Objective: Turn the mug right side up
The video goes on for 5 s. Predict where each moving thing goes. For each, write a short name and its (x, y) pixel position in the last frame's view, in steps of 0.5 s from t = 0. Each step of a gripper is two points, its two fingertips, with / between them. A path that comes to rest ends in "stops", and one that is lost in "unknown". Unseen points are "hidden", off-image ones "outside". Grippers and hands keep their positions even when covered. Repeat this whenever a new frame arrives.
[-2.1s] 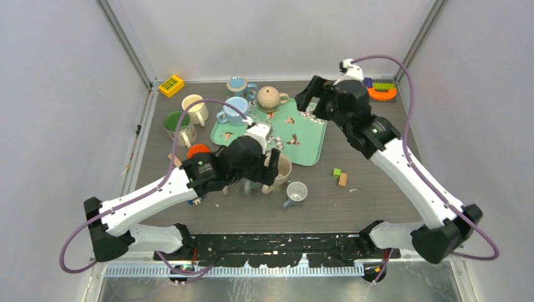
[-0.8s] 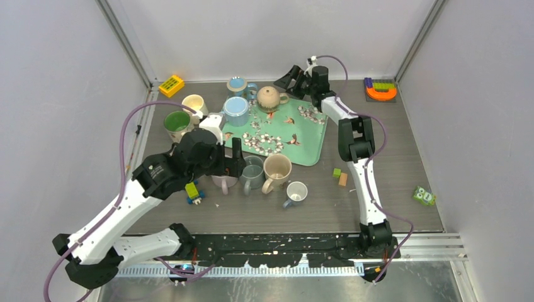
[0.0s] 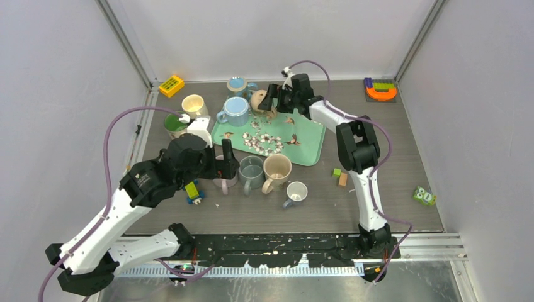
round tan mug: (262, 102) (262, 102) (262, 102) (261, 101) (261, 101) (275, 110) (289, 120) (289, 119) (290, 116) (291, 113) (290, 104)
robot's left gripper: (211, 160)/(238, 163) (211, 162)/(239, 164) (215, 160)/(242, 162) (216, 158)/(243, 162) (215, 158)/(242, 161) (223, 158)/(250, 162) (230, 161)/(256, 164) (230, 162)/(256, 164) (235, 162)/(260, 163) (245, 158)/(268, 156) (241, 142)/(260, 133)
robot's right gripper: (258, 109)/(274, 110) (264, 113)/(278, 110) (268, 115)/(278, 112) (265, 114)/(274, 110) (268, 112)/(270, 111) (283, 123)/(286, 122) (293, 130)/(297, 129) (289, 127)/(298, 125) (289, 128)/(298, 126) (293, 125)/(297, 124) (293, 117)/(298, 117)

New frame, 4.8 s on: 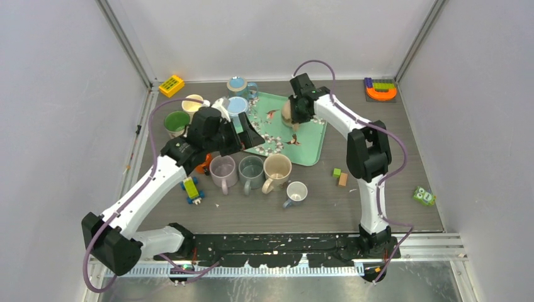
round tan mug: (293, 112) (285, 89) (270, 87) (261, 80) (255, 83) (253, 82) (252, 81) (251, 86) (239, 103) hidden hidden
robot's left gripper: (243, 147)/(263, 140) (245, 135)/(260, 123) (256, 120)/(261, 109) (258, 115)/(259, 105) (257, 106)/(257, 98) (257, 104)/(257, 99) (258, 103)/(257, 99) (255, 107)/(256, 104) (242, 123)/(244, 121) (218, 134)/(221, 132) (172, 147)/(175, 145)
robot's right gripper: (294, 122)/(299, 122) (285, 102)/(289, 104) (269, 99)/(271, 102) (260, 93)/(262, 96) (256, 97)/(257, 100) (254, 97)/(255, 100) (253, 96)/(254, 100) (253, 99)/(255, 106) (256, 104)/(267, 114) (270, 105)/(288, 113) (274, 110)/(292, 116)

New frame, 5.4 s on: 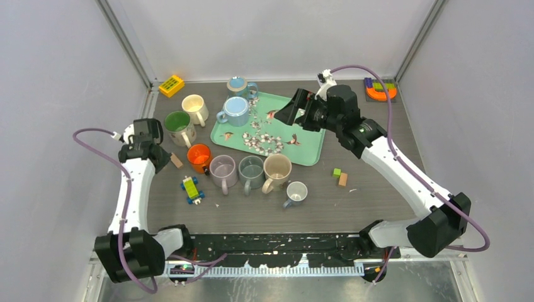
light blue mug: (235, 111) (235, 111) (235, 111) (235, 111) (235, 111) (235, 111) (235, 111) (244, 116) (253, 121) (264, 125) (275, 128)
robot's left gripper: (160, 166)/(163, 163) (170, 175)/(173, 172) (170, 175)/(174, 171) (170, 178)/(177, 169) (165, 166)/(179, 152) (195, 123)/(219, 114) (215, 104)/(236, 100) (222, 108)/(242, 103) (238, 120)/(258, 114) (266, 133)/(286, 125) (263, 139)/(284, 138)
robot's right gripper: (276, 116)/(295, 120) (277, 119)/(297, 122) (277, 120)/(297, 123) (276, 123)/(296, 125) (274, 124)/(294, 126) (275, 122)/(296, 125) (281, 121)/(303, 125) (286, 122)/(308, 125) (288, 122)/(310, 125) (292, 122)/(315, 125) (299, 122)/(324, 126)

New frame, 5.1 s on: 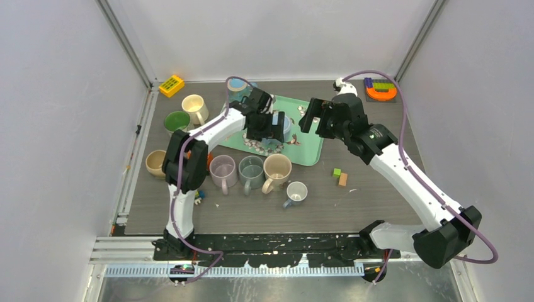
light blue mug: (278, 129) (287, 120) (292, 114) (293, 113) (294, 113) (297, 111) (303, 108) (305, 107) (304, 106) (286, 102) (266, 99)
robot's left gripper: (263, 141)/(284, 141) (278, 134)/(298, 130) (285, 126)/(304, 118) (242, 116)/(261, 105) (227, 143)/(247, 137) (227, 156)/(247, 150) (228, 157)/(247, 152) (229, 157)/(248, 151) (231, 156)/(250, 149) (241, 141)/(257, 131) (254, 127)/(261, 111)
robot's right gripper: (300, 123)/(325, 127) (304, 125)/(329, 130) (305, 126)/(330, 131) (296, 118)/(320, 124) (288, 115)/(308, 122) (285, 117)/(300, 122) (299, 117)/(306, 119) (304, 120)/(309, 120) (304, 119)/(309, 119) (293, 104)/(298, 105) (273, 100)/(276, 103)

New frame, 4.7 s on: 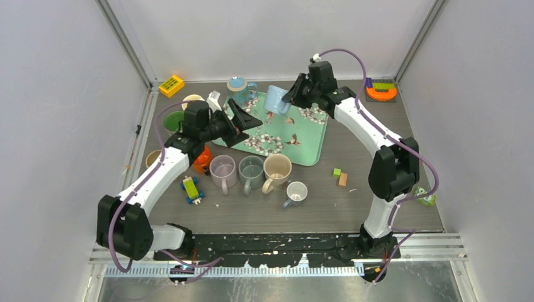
light blue mug: (278, 100) (255, 98) (250, 89) (244, 84) (245, 84) (246, 85) (245, 90) (241, 96) (229, 112) (217, 149) (215, 182)
robot's left gripper: (249, 136)/(261, 122) (255, 122)/(259, 105) (250, 122)/(250, 105) (252, 110)/(250, 99) (251, 107)/(250, 98) (250, 104)/(250, 100) (249, 100)/(250, 97) (242, 109)/(244, 106) (229, 124)/(232, 122) (212, 168)/(215, 166) (211, 202)/(214, 200)
robot's right gripper: (283, 99)/(287, 101) (263, 101)/(265, 104) (260, 93)/(261, 97) (254, 91)/(255, 94) (251, 95)/(252, 99) (251, 98)/(252, 102) (254, 99)/(257, 109) (263, 100)/(274, 114) (278, 94)/(291, 108) (276, 91)/(292, 104) (279, 92)/(296, 105)

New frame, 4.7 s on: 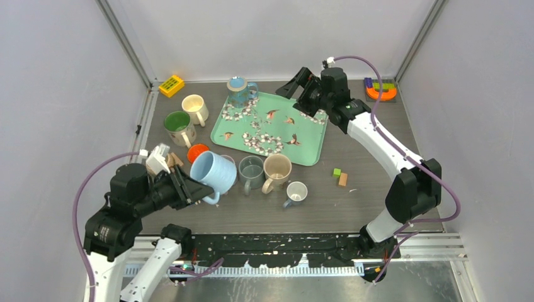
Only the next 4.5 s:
light blue mug: (214, 173) (217, 190) (220, 203) (224, 207) (230, 209) stops
robot's left gripper: (210, 188)/(213, 187) (212, 207)/(216, 206) (213, 214)/(217, 212) (215, 217)/(219, 215) (222, 220)/(226, 219) (228, 223)/(233, 223) (231, 226)/(235, 226) (225, 224)/(235, 225) (223, 200)/(242, 200) (230, 144)/(252, 139)
robot's right gripper: (278, 92)/(294, 105) (280, 92)/(296, 105) (280, 94)/(296, 107) (280, 93)/(296, 106) (281, 94)/(297, 107) (281, 100)/(297, 113) (281, 107)/(297, 119) (281, 108)/(297, 121) (283, 105)/(299, 117) (291, 107)/(308, 119)

